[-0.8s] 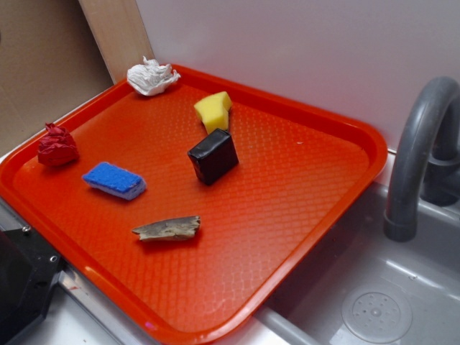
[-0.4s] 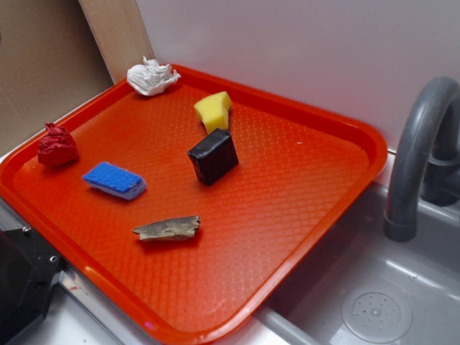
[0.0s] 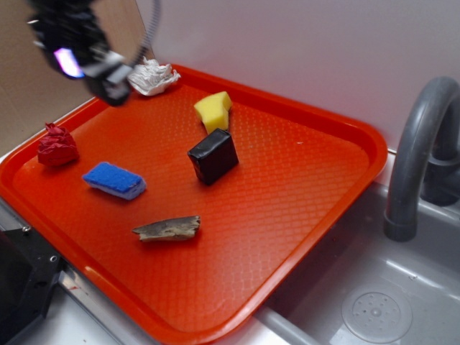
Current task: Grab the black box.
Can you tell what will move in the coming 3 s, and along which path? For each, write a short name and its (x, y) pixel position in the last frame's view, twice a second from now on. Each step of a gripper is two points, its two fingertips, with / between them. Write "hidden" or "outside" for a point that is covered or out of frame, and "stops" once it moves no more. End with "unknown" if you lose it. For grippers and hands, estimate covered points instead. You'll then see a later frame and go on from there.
black box: (213, 156) (213, 156) (213, 156) (216, 151) (200, 120) (158, 70) (83, 9)
robot's right gripper: (84, 77)/(118, 96) (151, 123)/(186, 143) (186, 141)/(223, 166) (202, 148)/(234, 170) (209, 148)/(232, 162) (141, 72)/(165, 83) outside

